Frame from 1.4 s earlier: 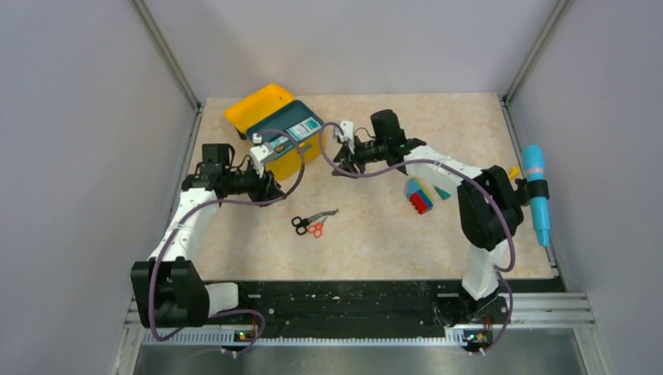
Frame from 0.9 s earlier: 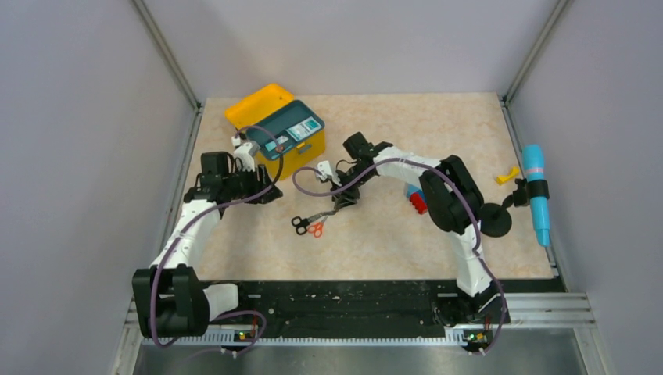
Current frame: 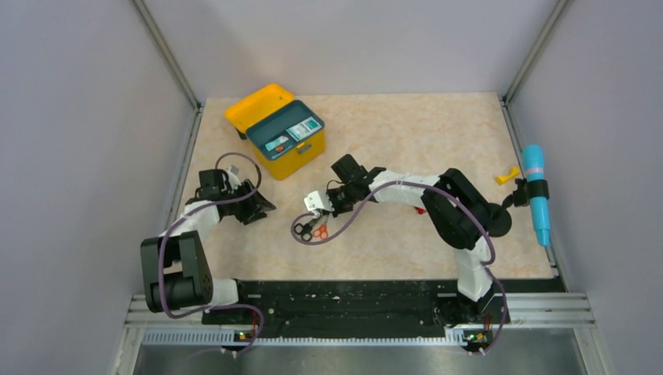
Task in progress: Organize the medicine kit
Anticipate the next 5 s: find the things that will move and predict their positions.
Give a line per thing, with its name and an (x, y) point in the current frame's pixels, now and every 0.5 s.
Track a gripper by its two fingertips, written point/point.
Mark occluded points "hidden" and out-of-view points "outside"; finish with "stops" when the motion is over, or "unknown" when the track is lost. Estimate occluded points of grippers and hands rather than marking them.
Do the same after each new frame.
black-handled scissors: (311, 224) (310, 206) (309, 189) (309, 166) (292, 110) (274, 101) (275, 118) (275, 129) stops
robot's left gripper: (267, 214)/(275, 207) (291, 222)/(297, 218) (299, 215)/(299, 215) (293, 170)/(293, 170) (271, 109)/(271, 109) (262, 109)/(262, 109) (264, 121)/(265, 122) (249, 98)/(259, 103) (275, 161)/(282, 164) (267, 196)/(275, 194) (266, 217)/(274, 212)
robot's right gripper: (329, 212)/(329, 211) (328, 208)/(327, 207) (333, 210)/(331, 195) (364, 177)/(371, 163) (364, 181)/(372, 168) (367, 190)/(375, 177) (368, 192)/(375, 179) (368, 192)/(375, 180) (362, 190)/(362, 177) (338, 222)/(332, 210) (331, 237)/(321, 226)

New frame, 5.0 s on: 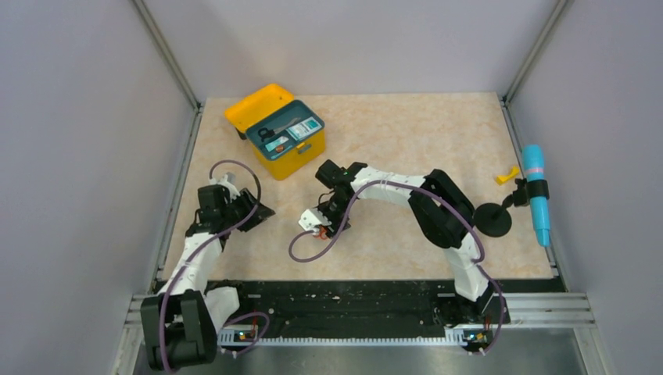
small orange-handled scissors: (321, 228) (321, 229) (321, 230) hidden hidden (318, 238) (317, 238) (318, 238) (320, 240) (324, 243) (324, 244)
robot's left gripper: (266, 217)/(273, 212) (274, 226)/(281, 220) (278, 227)/(285, 221) (290, 231)/(297, 224) (296, 218)/(302, 213) (287, 217)/(294, 211) (273, 223)/(279, 215) (282, 231)/(288, 221) (297, 227)/(303, 219) stops
robot's right gripper: (331, 237)/(321, 226) (331, 238)/(325, 232) (329, 237)/(320, 228) (326, 239)/(322, 234) (328, 236)/(320, 226) (323, 238)/(316, 227) (321, 244)/(316, 231) (313, 241)/(311, 237) (313, 242)/(311, 232) (322, 251)/(316, 235) (331, 256)/(322, 241)

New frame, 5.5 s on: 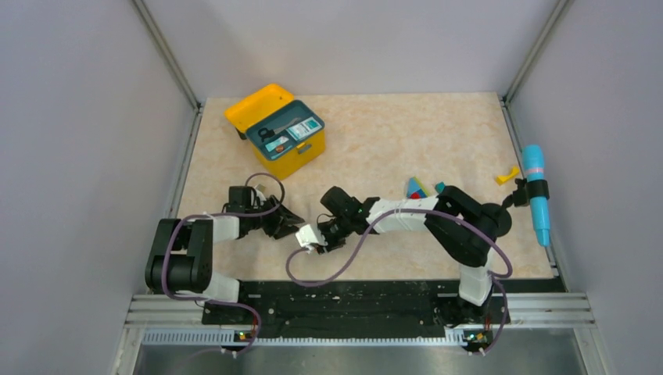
small orange-handled scissors: (319, 243) hidden (318, 227) (319, 225) (321, 224) (322, 217) (323, 205) (323, 182) (286, 120) (272, 113) (275, 123)
robot's left gripper: (299, 229)/(303, 221) (303, 231)/(308, 223) (310, 228)/(314, 222) (312, 228)/(315, 223) (316, 225)/(320, 219) (319, 219)/(320, 219) (318, 215)/(318, 215) (316, 175)/(316, 175) (283, 111)/(283, 111) (269, 110)/(269, 110) (255, 118)/(264, 112)
robot's right gripper: (321, 251)/(317, 244) (316, 241)/(315, 237) (318, 226)/(318, 222) (333, 228)/(332, 218) (329, 224)/(328, 222) (328, 224)/(328, 222) (349, 220)/(349, 208) (368, 198)/(373, 187) (368, 192)/(374, 181) (357, 186)/(369, 174) (328, 139)/(341, 136)

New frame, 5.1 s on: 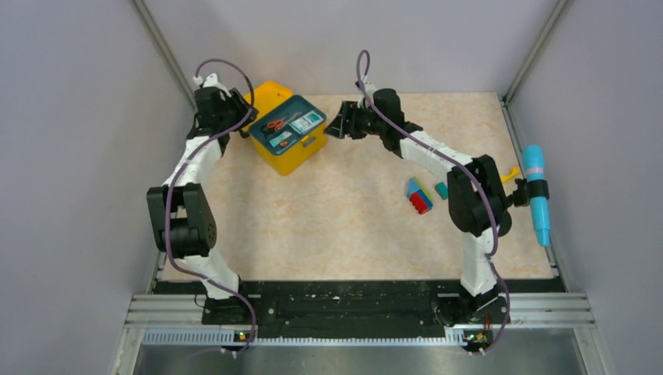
yellow medicine box with hinged lid: (278, 126) (278, 126) (276, 126) (277, 126) (280, 127) (282, 123) (285, 125) (294, 131) (313, 140) stops
black-handled scissors: (278, 125) (278, 125) (277, 125) (278, 127) (281, 129) (284, 129) (291, 133) (298, 138) (301, 140) hidden hidden
small orange-handled scissors: (276, 125) (276, 125) (276, 125) (279, 126) (282, 128) (286, 127) (292, 132) (298, 138) (302, 139) hidden hidden
robot's left gripper: (247, 116)/(256, 111) (236, 136)/(247, 135) (241, 159)/(251, 156) (225, 141)/(239, 132) (229, 138)/(240, 125) (242, 115)/(249, 106) (252, 116)/(260, 113) (257, 132)/(268, 130) (280, 141)/(300, 148) (280, 142)/(300, 150) (301, 137)/(320, 158)
robot's right gripper: (325, 130)/(338, 130) (319, 121)/(330, 126) (313, 121)/(324, 126) (319, 123)/(326, 125) (325, 125)/(333, 125) (326, 126)/(337, 124) (329, 135)/(343, 135) (328, 139)/(341, 141) (350, 138)/(360, 142) (345, 132)/(352, 136) (337, 134)/(345, 136)

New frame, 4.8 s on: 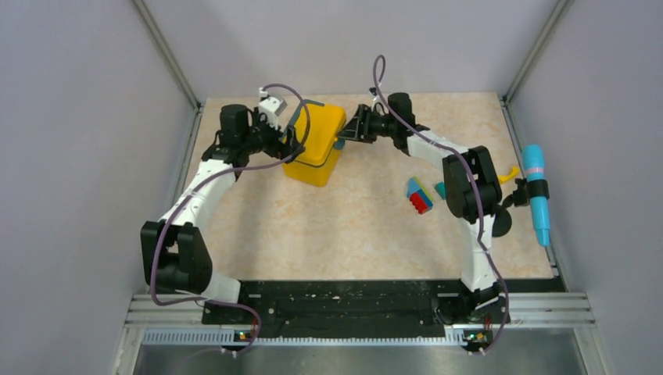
robot's left gripper: (284, 135)/(305, 148) (312, 141)/(324, 168) (305, 130)/(320, 155) (300, 123)/(318, 147) (295, 120)/(316, 142) (295, 122)/(317, 143) (306, 141)/(326, 160) (290, 108)/(313, 114) (291, 116)/(313, 122) stops

